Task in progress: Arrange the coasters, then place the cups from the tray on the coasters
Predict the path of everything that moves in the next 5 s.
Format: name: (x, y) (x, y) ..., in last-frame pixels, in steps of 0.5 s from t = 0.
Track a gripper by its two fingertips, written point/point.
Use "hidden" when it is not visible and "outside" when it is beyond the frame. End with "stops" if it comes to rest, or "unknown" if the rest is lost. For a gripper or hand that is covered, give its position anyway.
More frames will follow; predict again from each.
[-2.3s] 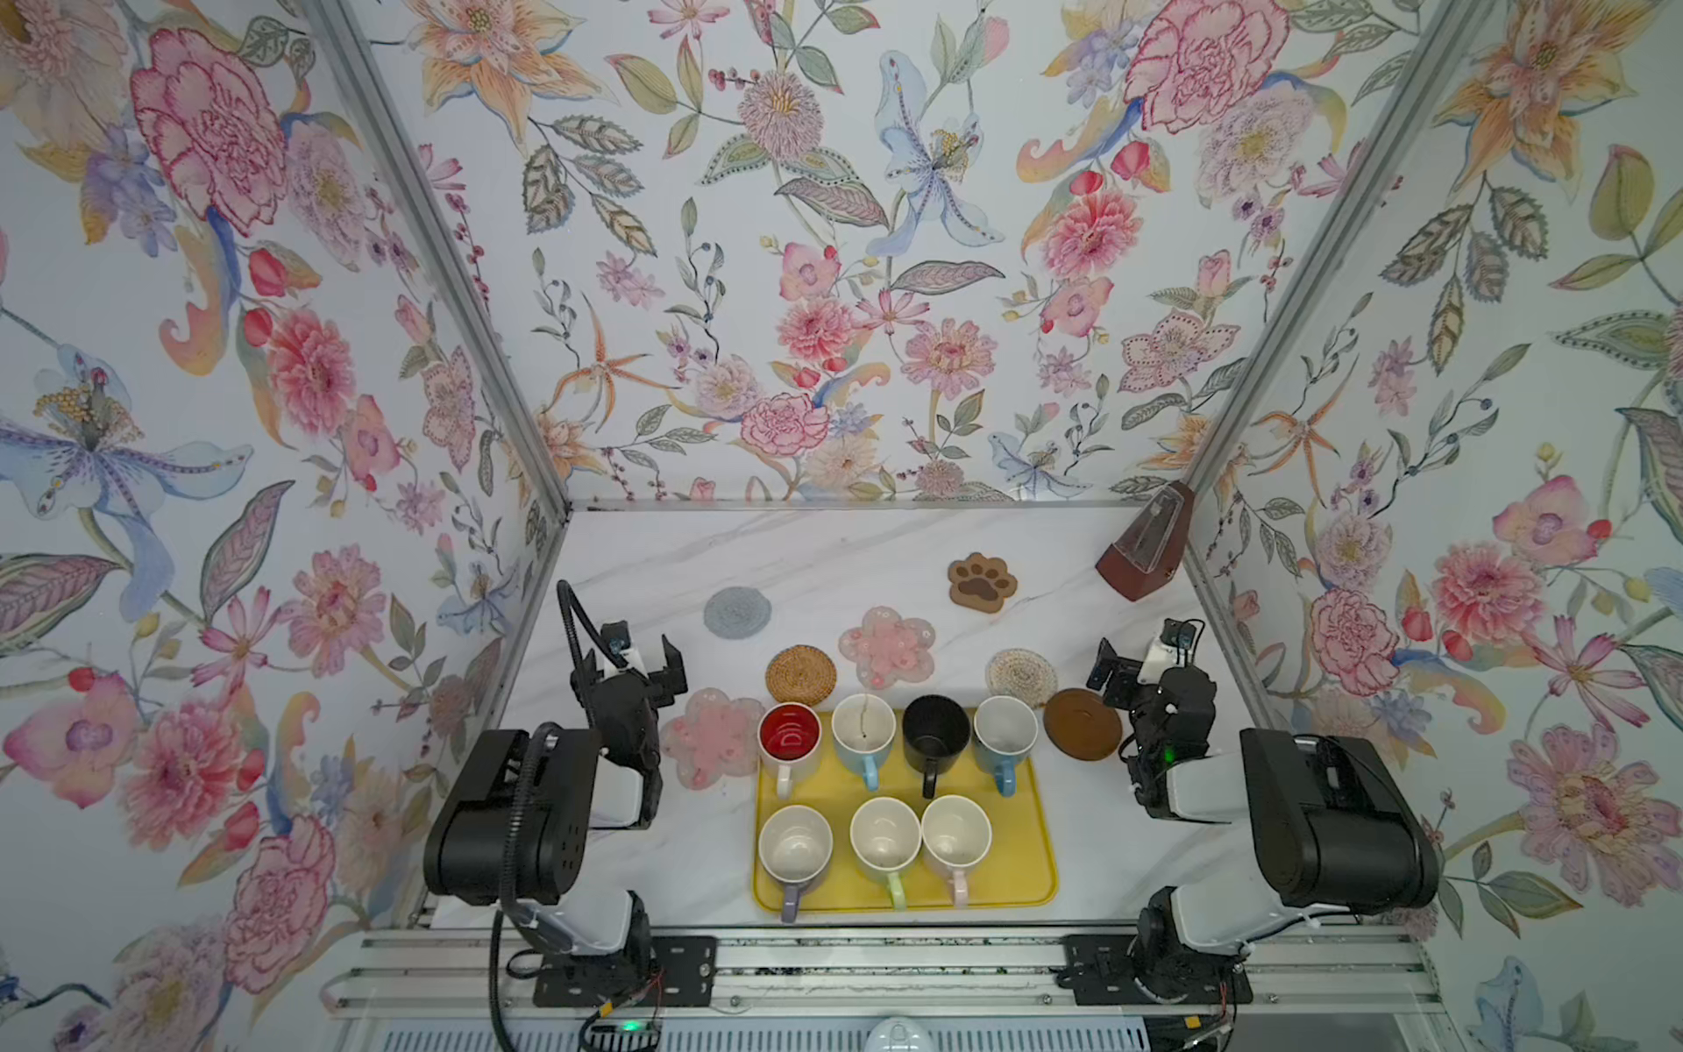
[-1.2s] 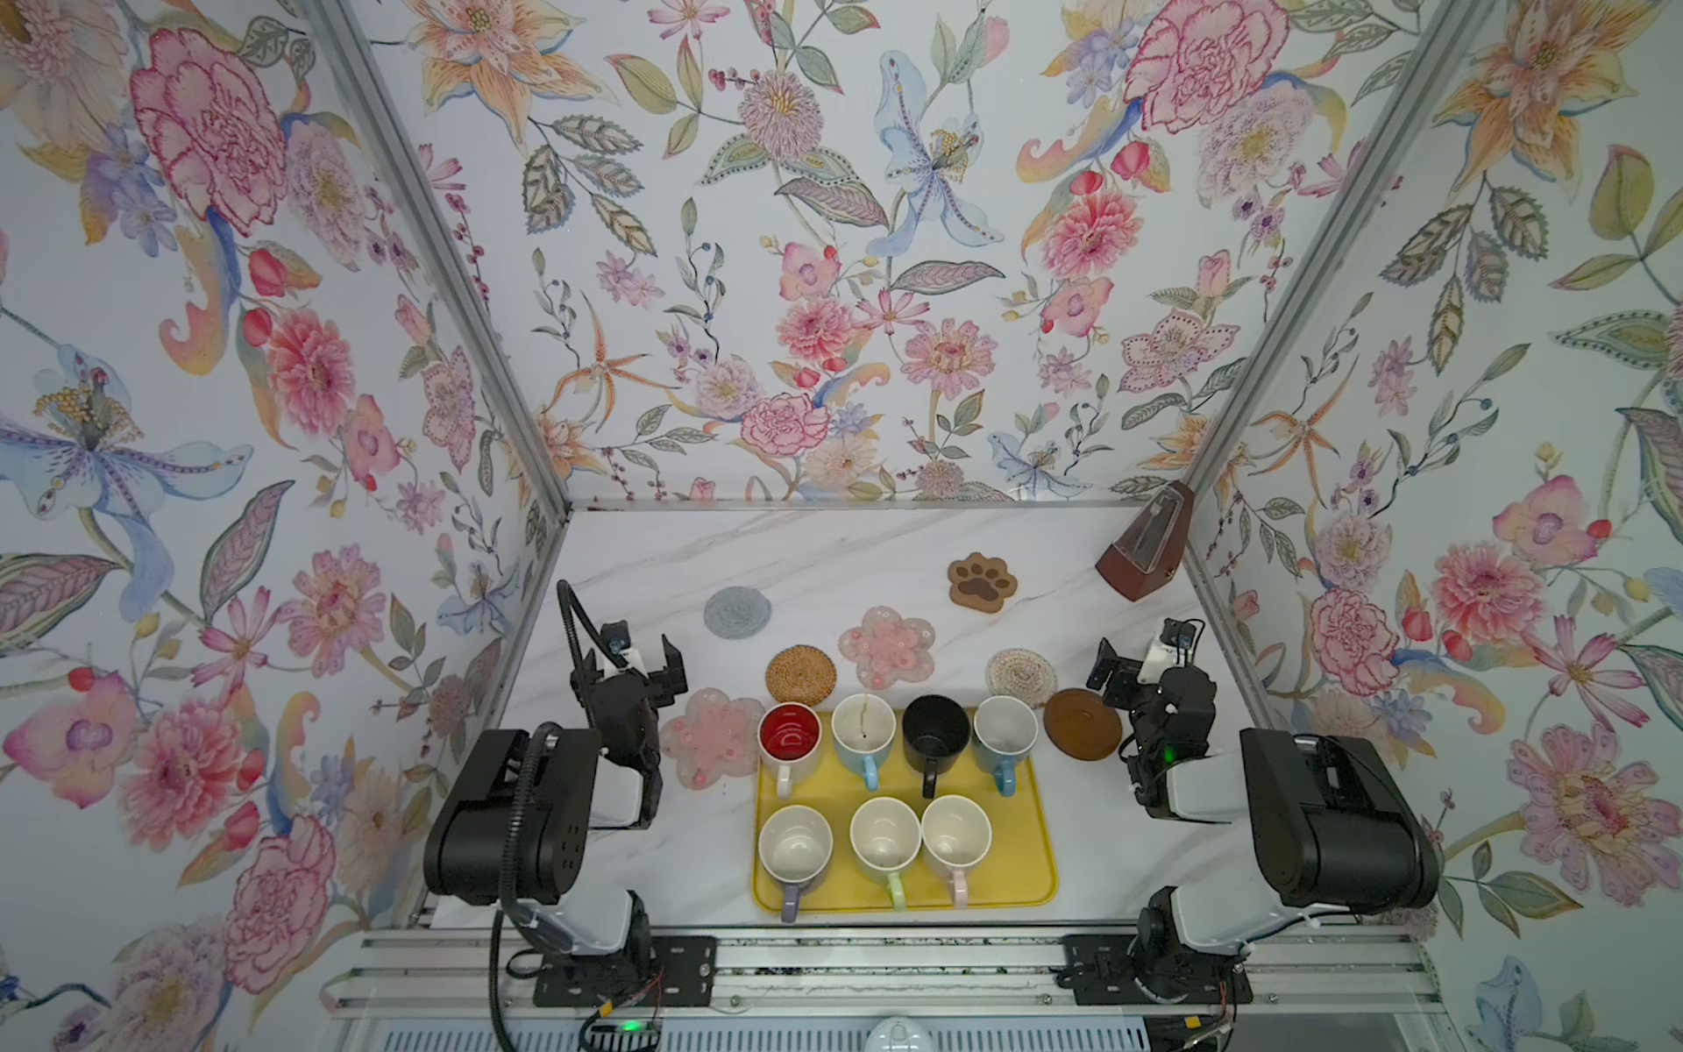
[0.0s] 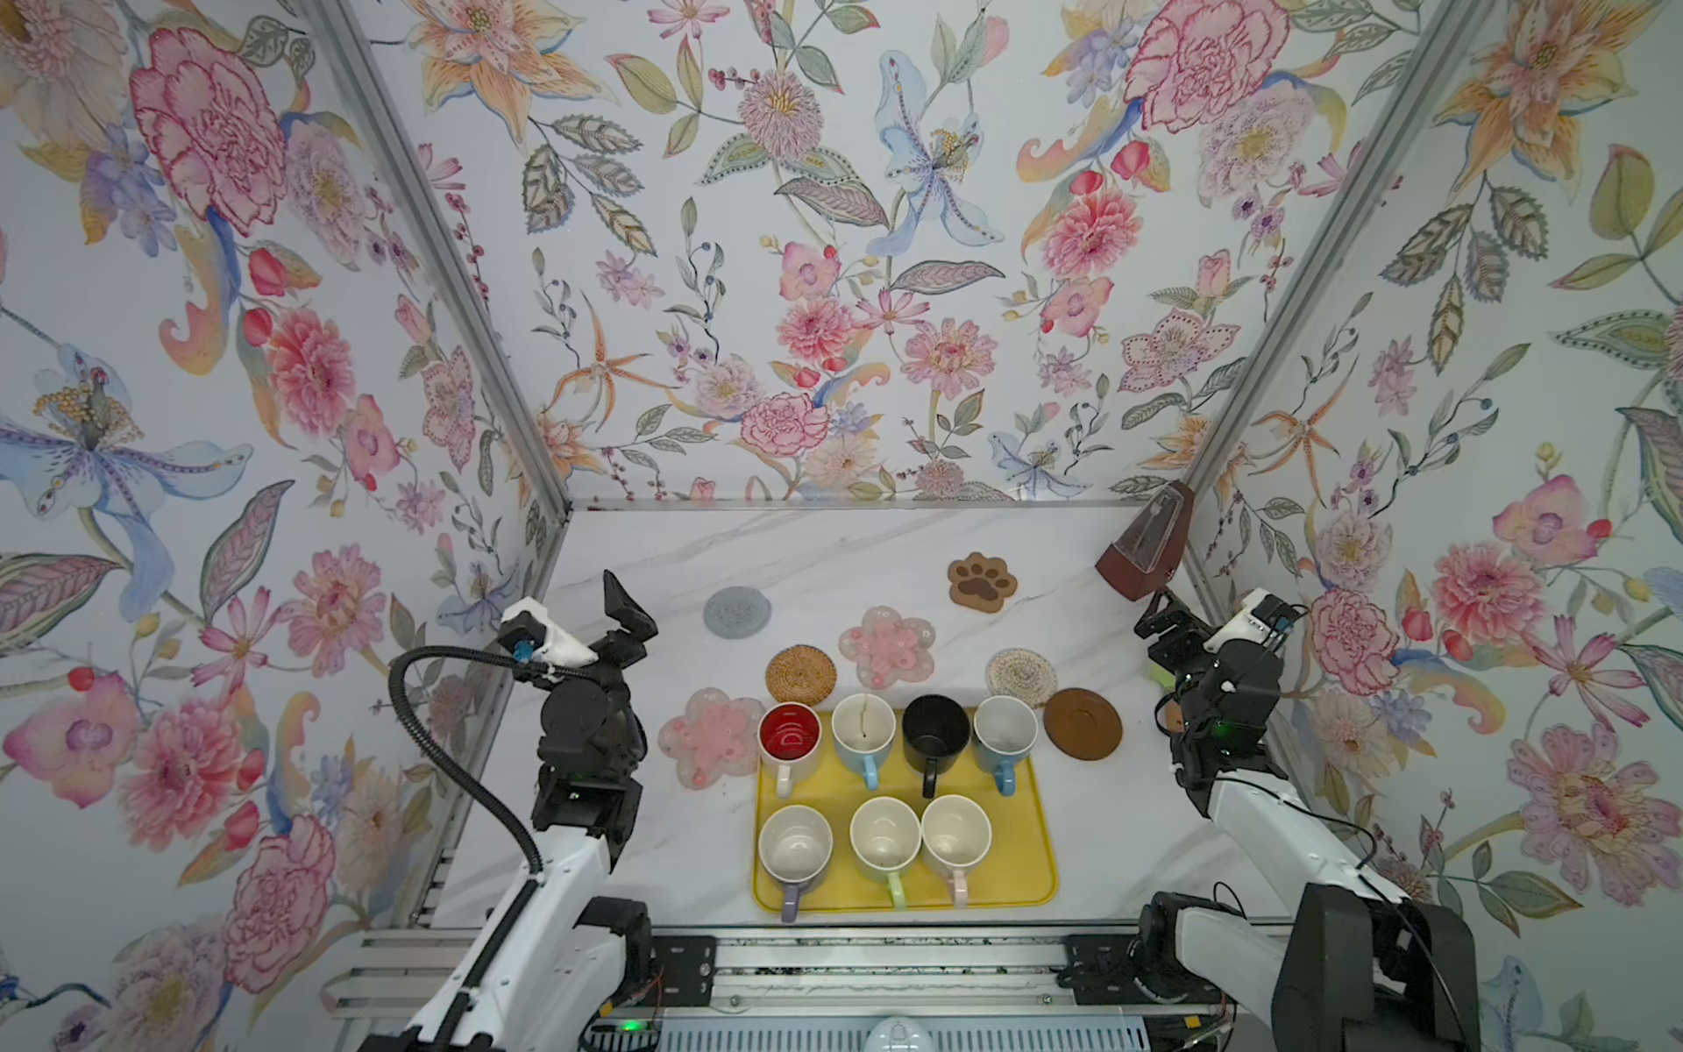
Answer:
robot's left gripper: (544, 613)/(612, 575) (572, 677)/(634, 637) (583, 693)/(645, 654) (582, 698)/(644, 658) (582, 701)/(644, 661) (582, 701)/(644, 661) (584, 701)/(646, 661) stops
robot's right gripper: (1160, 587)/(1213, 625) (1052, 560)/(1109, 583) (994, 582)/(1050, 592) (977, 596)/(1032, 601) (964, 587)/(1019, 590) (953, 581)/(1007, 582) (944, 578)/(997, 574) (938, 580)/(990, 567) (934, 571)/(988, 569) (934, 553)/(989, 554) (933, 551)/(986, 553)

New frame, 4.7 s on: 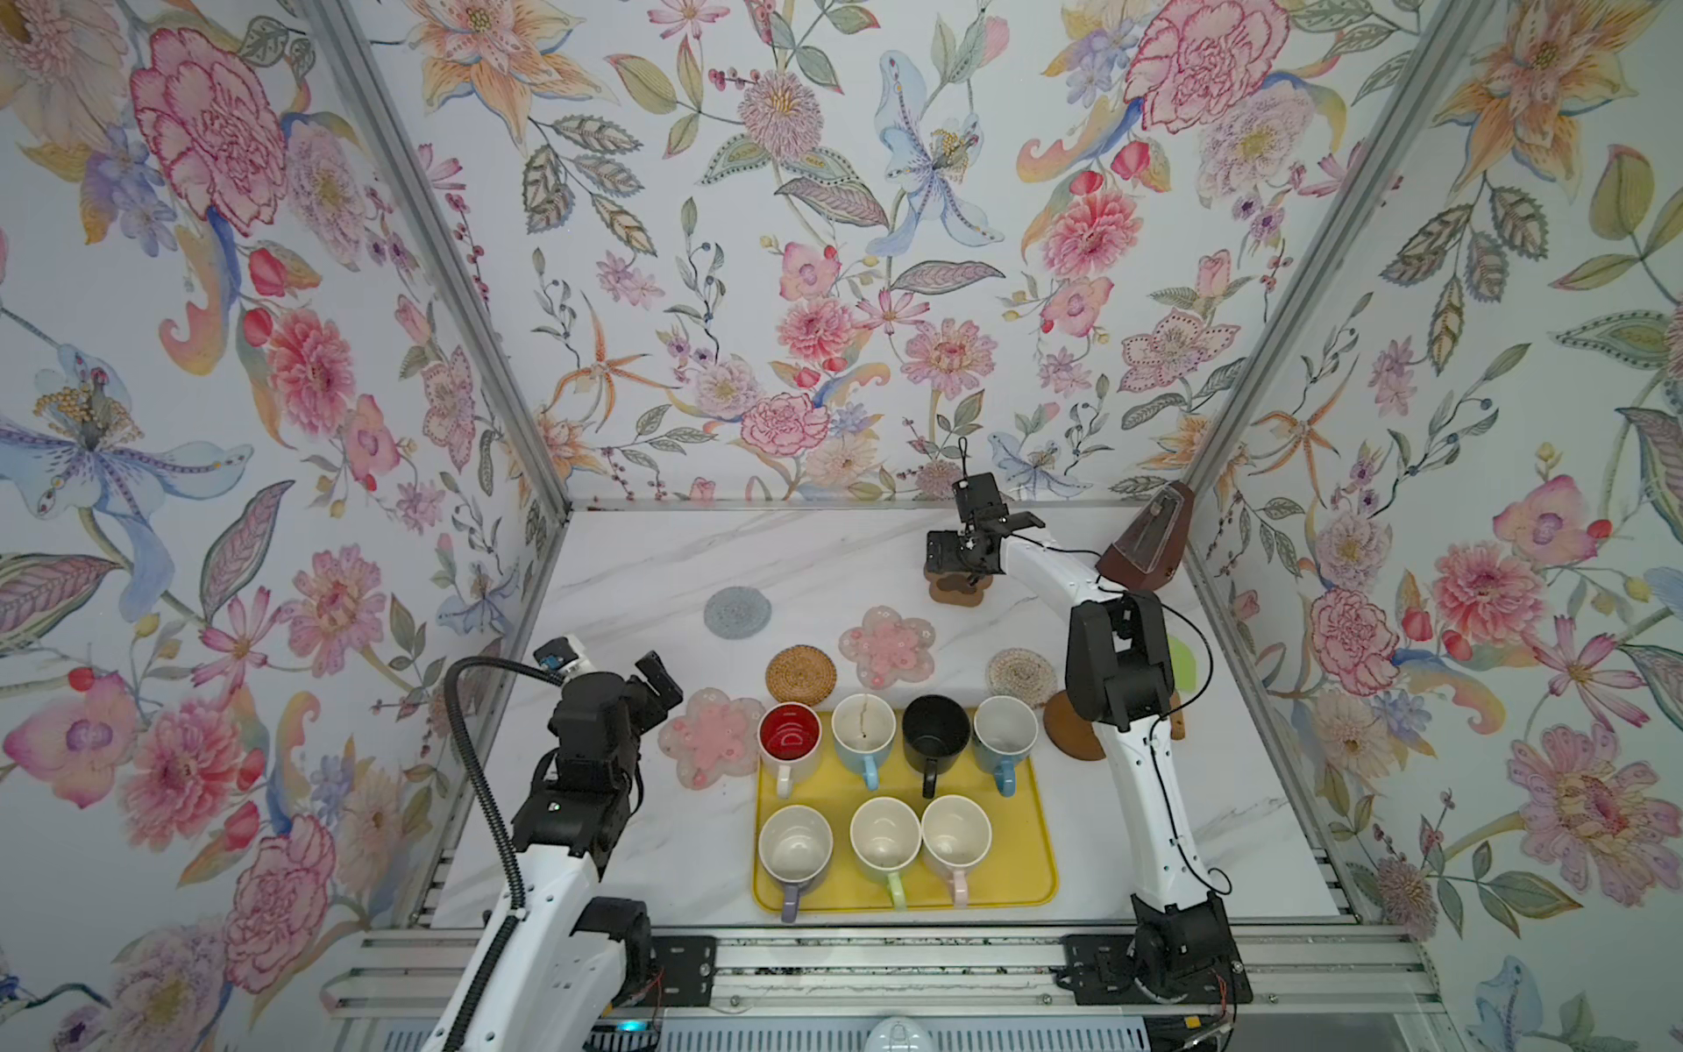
robot's left gripper: (594, 694)/(656, 656) (597, 696)/(658, 657) (597, 695)/(658, 656) (597, 695)/(658, 656) (646, 648)/(706, 624) (774, 590)/(833, 581) (840, 625)/(892, 621) (860, 639)/(907, 635) (871, 645)/(912, 641) (874, 630)/(913, 624) (857, 619)/(898, 610)
robot's right gripper: (932, 556)/(986, 557) (932, 549)/(985, 552) (930, 553)/(983, 555) (929, 568)/(983, 567) (958, 533)/(1019, 535) (1018, 638)/(1083, 650) (1040, 674)/(1105, 691) (1048, 667)/(1112, 687) stops

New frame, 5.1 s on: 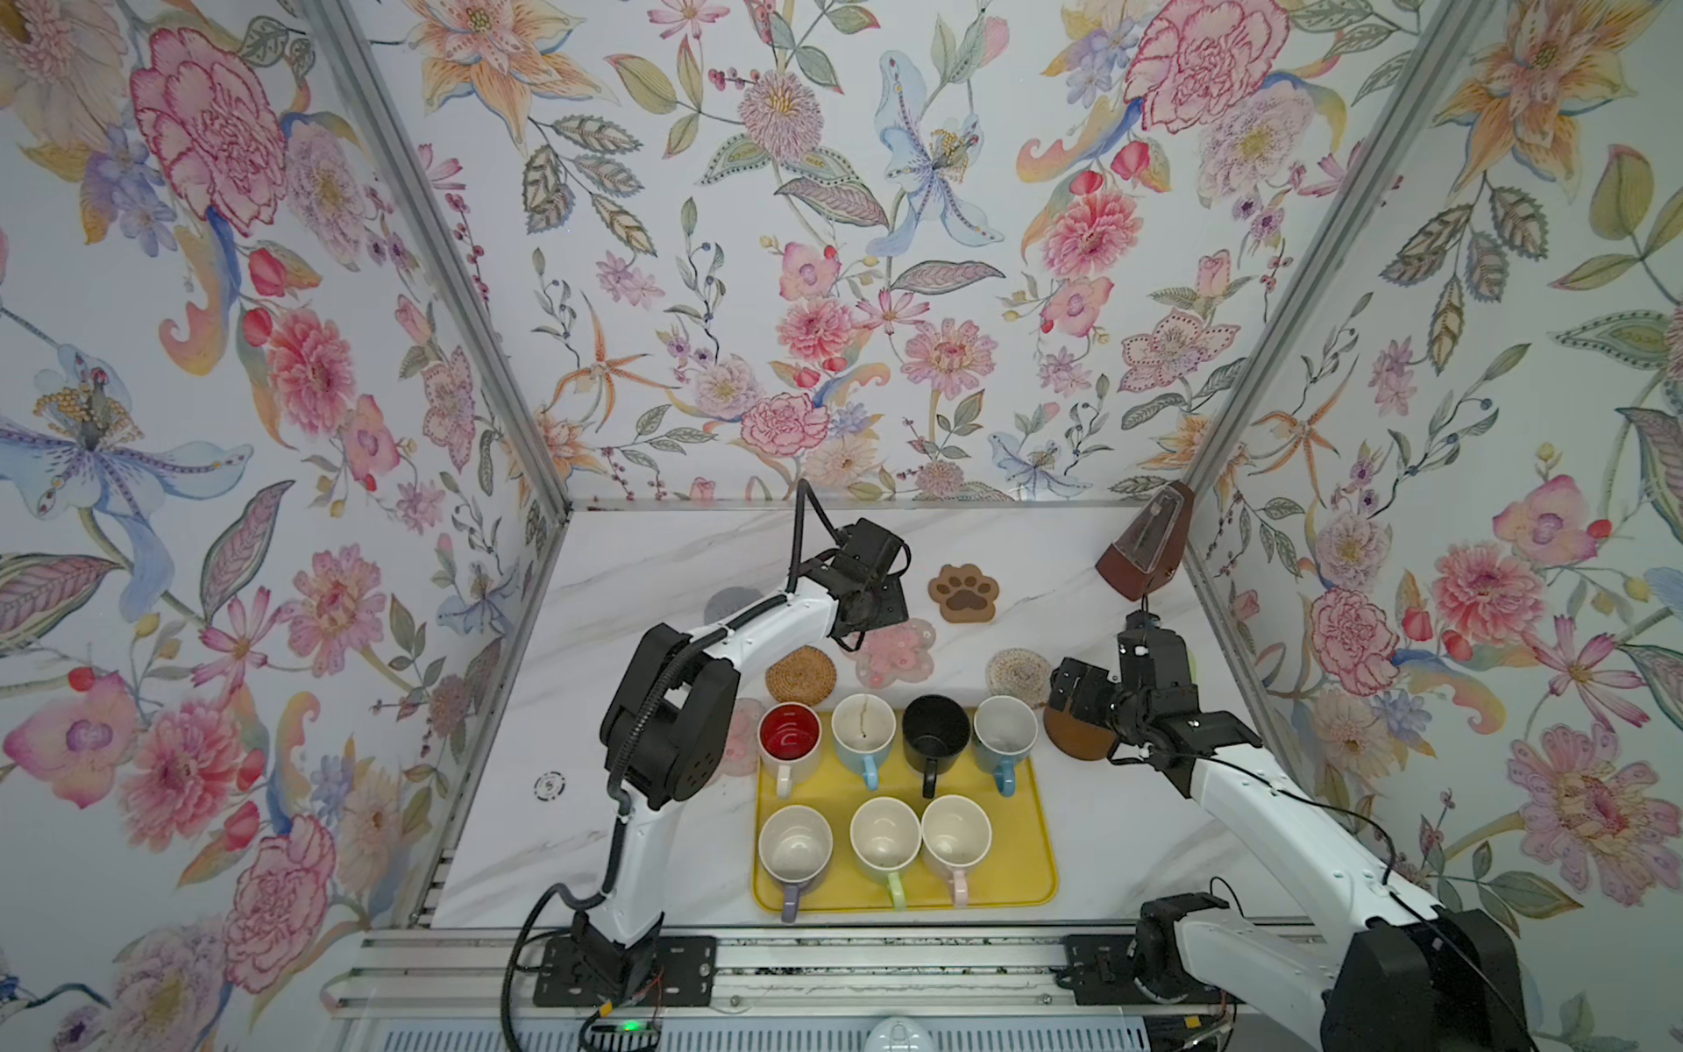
robot's left gripper: (858, 616)/(899, 605) (865, 646)/(905, 636) (873, 655)/(909, 645) (879, 638)/(913, 626) (855, 617)/(889, 605) (884, 640)/(921, 629) (891, 660)/(928, 649) (896, 658)/(931, 646) (874, 638)/(907, 623) (861, 635)/(895, 622) (885, 634)/(921, 622)

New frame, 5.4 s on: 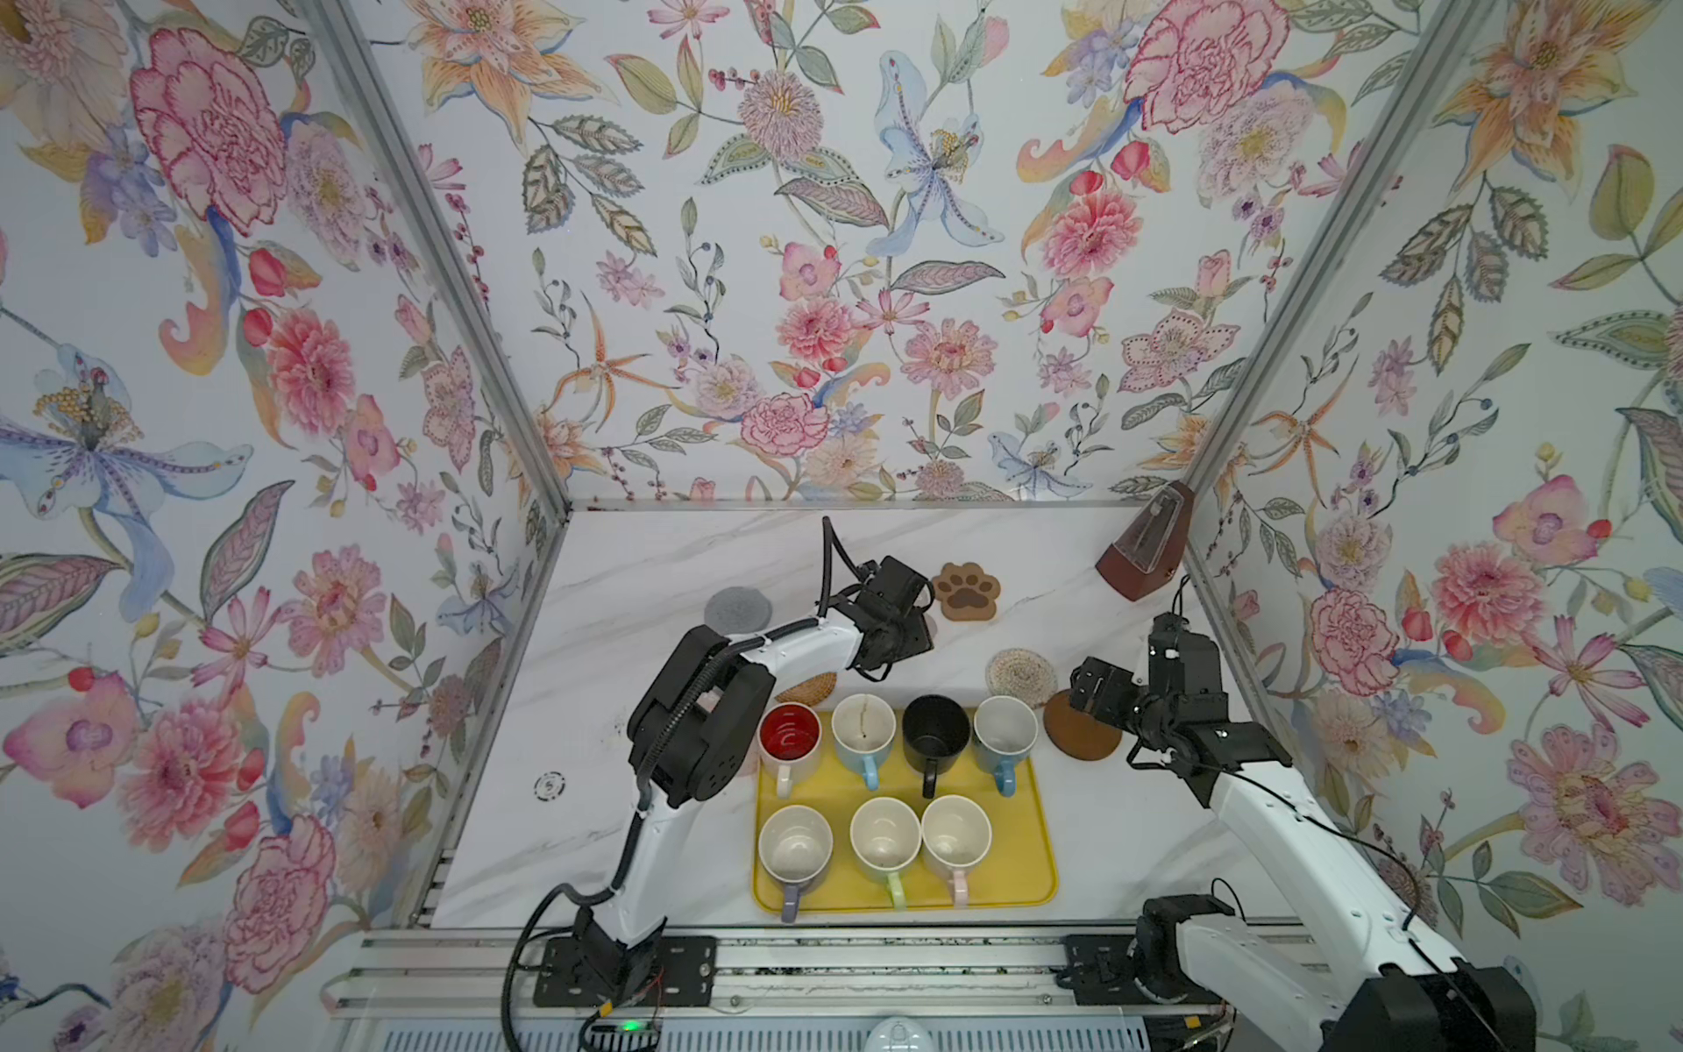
robot's left gripper: (891, 647)/(926, 634) (895, 645)/(930, 632) (893, 634)/(926, 620) (886, 634)/(921, 620) (887, 648)/(922, 634) (887, 647)/(921, 632) (869, 631)/(906, 619) (733, 584)/(801, 568) (658, 670)/(725, 646) (647, 681)/(714, 654) (645, 683)/(711, 655)
robot's right gripper: (1074, 675)/(1138, 701) (1076, 675)/(1141, 701) (1077, 678)/(1141, 704) (1076, 678)/(1141, 704) (1077, 678)/(1141, 704) (1077, 678)/(1141, 705) (1075, 681)/(1140, 707) (1057, 663)/(1118, 684) (1020, 658)/(1068, 670) (1018, 669)/(1049, 675) (1015, 678)/(1042, 683)

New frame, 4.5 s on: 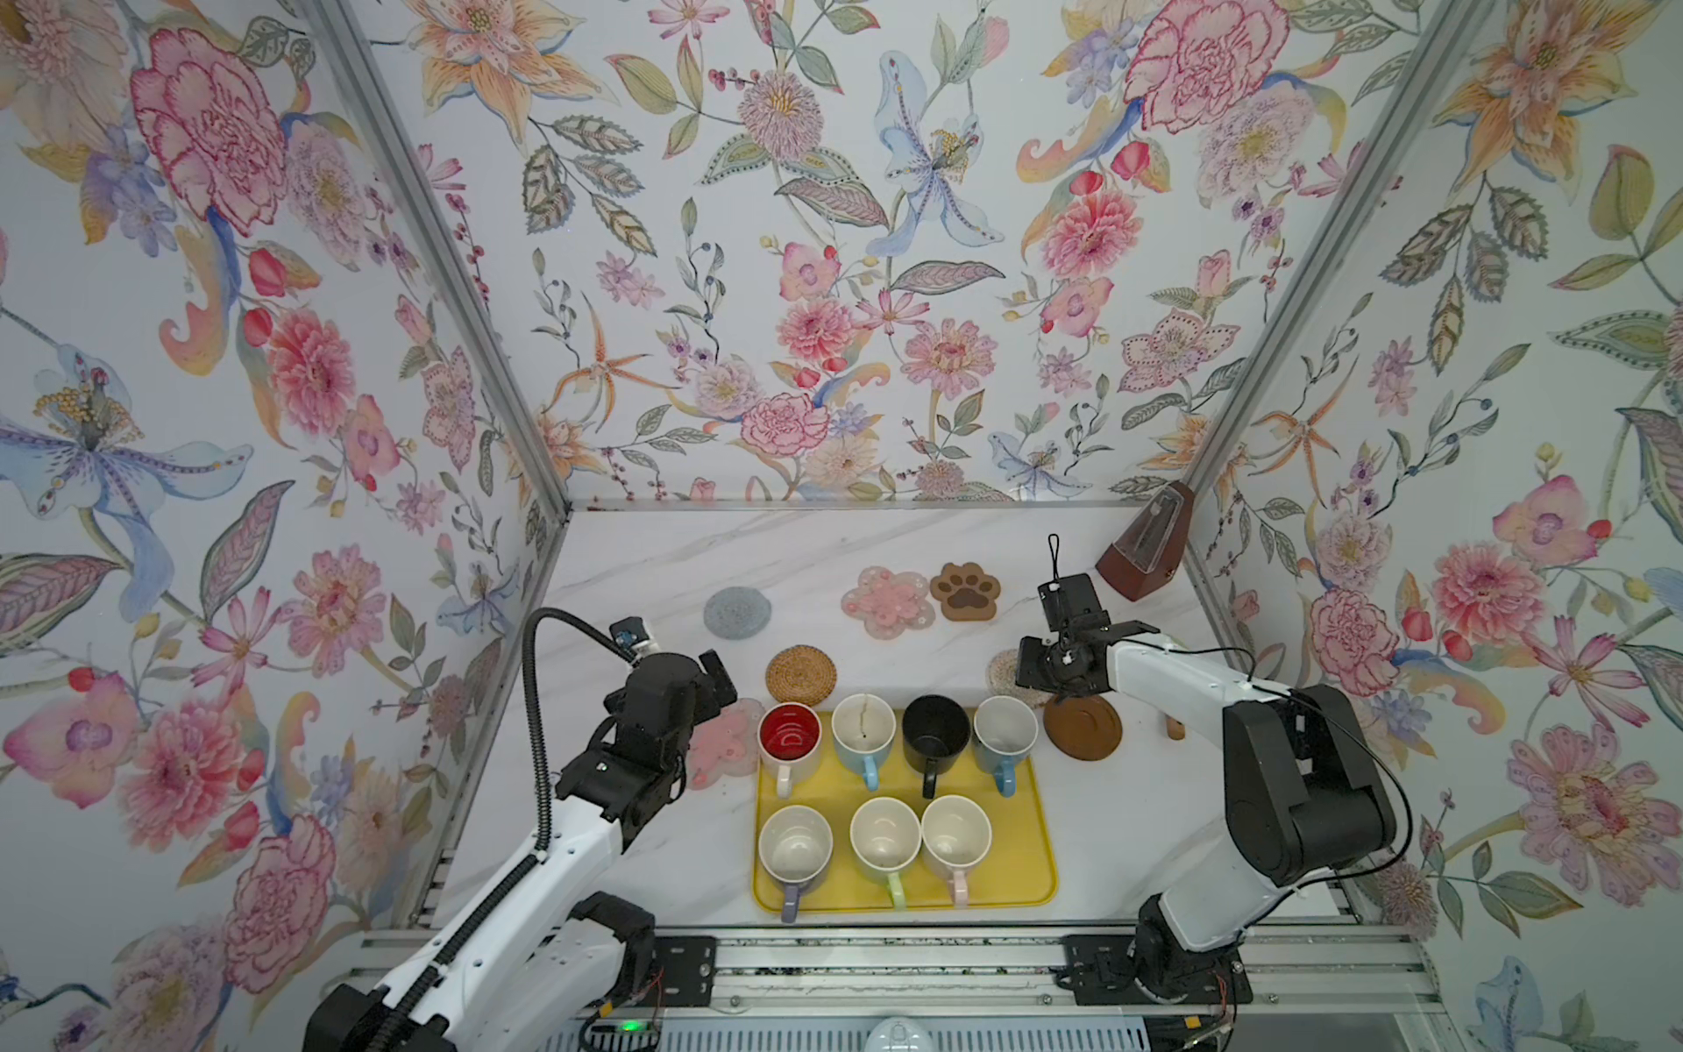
cream round woven coaster: (1020, 679) (1022, 676) (1031, 665) (1040, 654) (1041, 652) (1041, 631) (1040, 619) (1038, 615) (1034, 601) stops
robot's left gripper: (647, 681)/(713, 654) (645, 683)/(710, 655) (638, 687)/(704, 656) (632, 694)/(697, 663) (629, 697)/(693, 664) (626, 704)/(690, 670) stops
robot's right gripper: (1017, 670)/(1048, 676) (1015, 676)/(1042, 682) (1030, 661)/(1055, 667) (1041, 640)/(1067, 647) (1031, 649)/(1058, 655) (1037, 636)/(1062, 643) (1034, 609)/(1059, 616) (1033, 622)/(1059, 629) (1030, 616)/(1055, 622) (1029, 599)/(1054, 605) (1028, 588)/(1053, 594)

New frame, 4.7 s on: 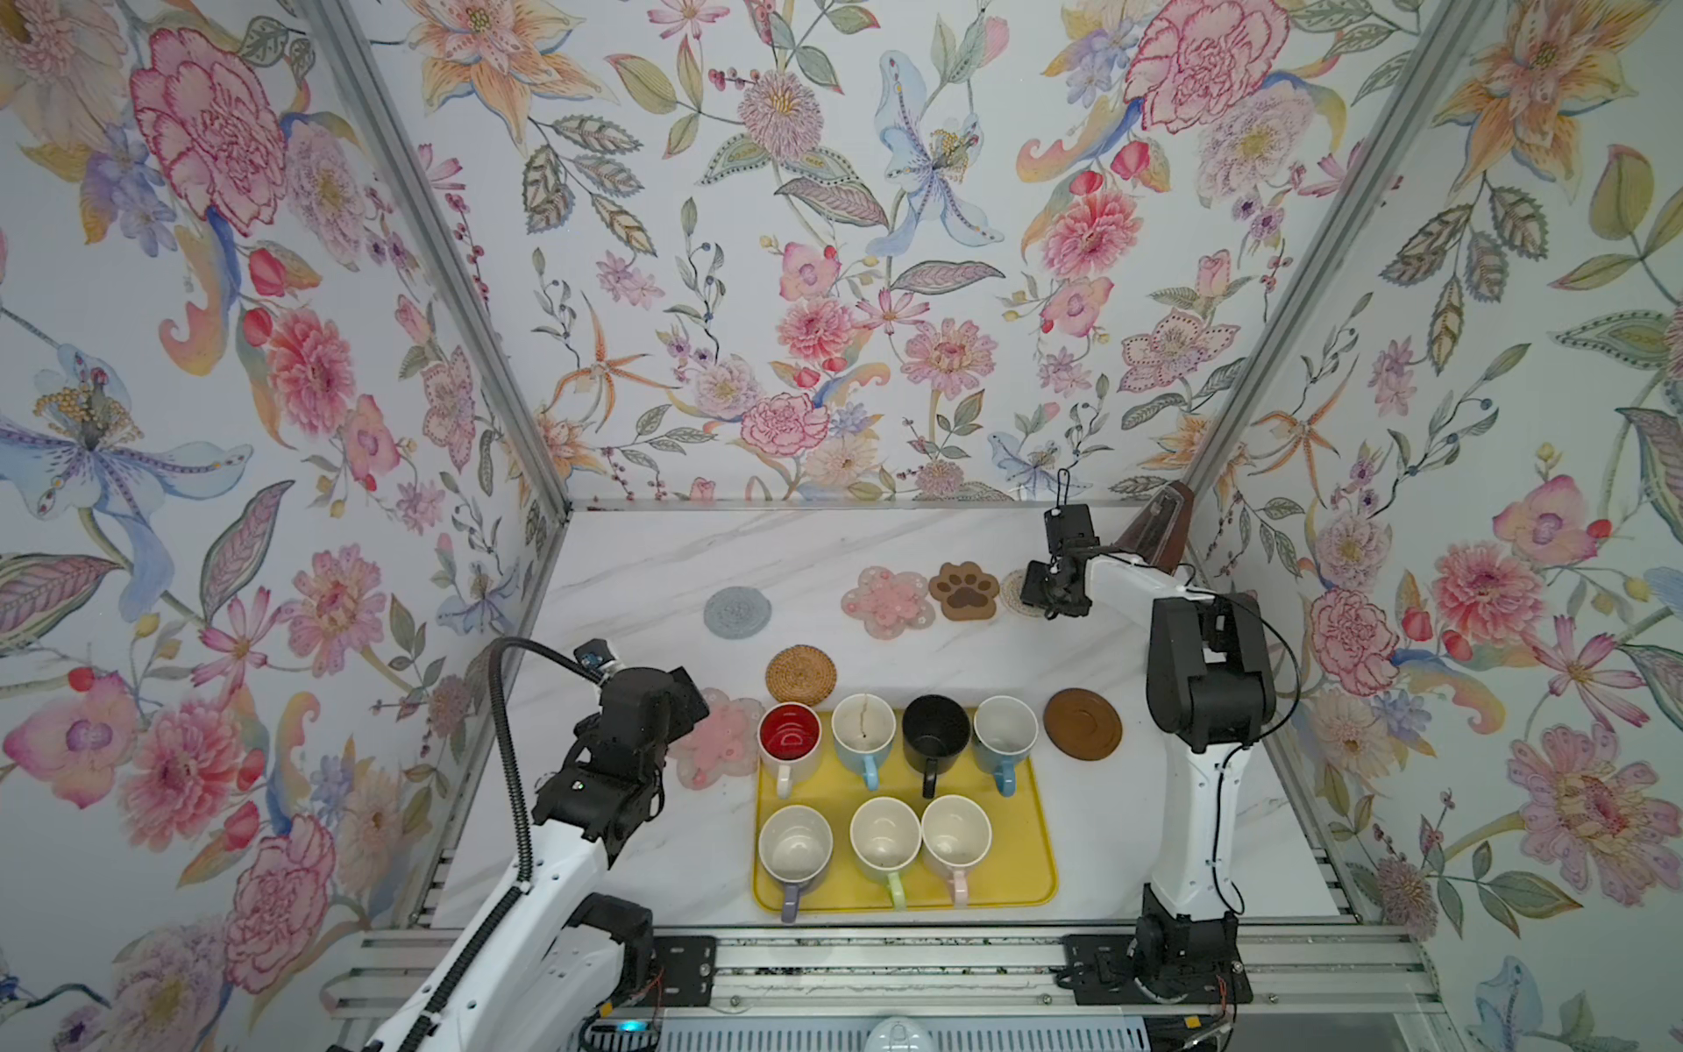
grey-blue round coaster: (736, 610) (736, 610) (736, 610) (736, 610) (736, 610) (736, 610) (739, 610) (748, 609) (768, 609) (792, 610) (805, 607)
robot's left gripper: (616, 709)/(681, 674) (616, 710)/(682, 675) (625, 711)/(691, 680) (637, 687)/(704, 661) (681, 625)/(736, 612) (706, 620)/(751, 612) (719, 625)/(757, 618) (726, 626)/(762, 618) (753, 625)/(789, 617) (783, 629)/(819, 621) (799, 626)/(835, 617)
robot's right gripper: (1030, 595)/(1055, 601) (1029, 586)/(1054, 594) (1035, 560)/(1087, 576) (1049, 641)/(1116, 659) (1061, 647)/(1127, 671) (1070, 660)/(1136, 686) (1072, 666)/(1138, 692) stops

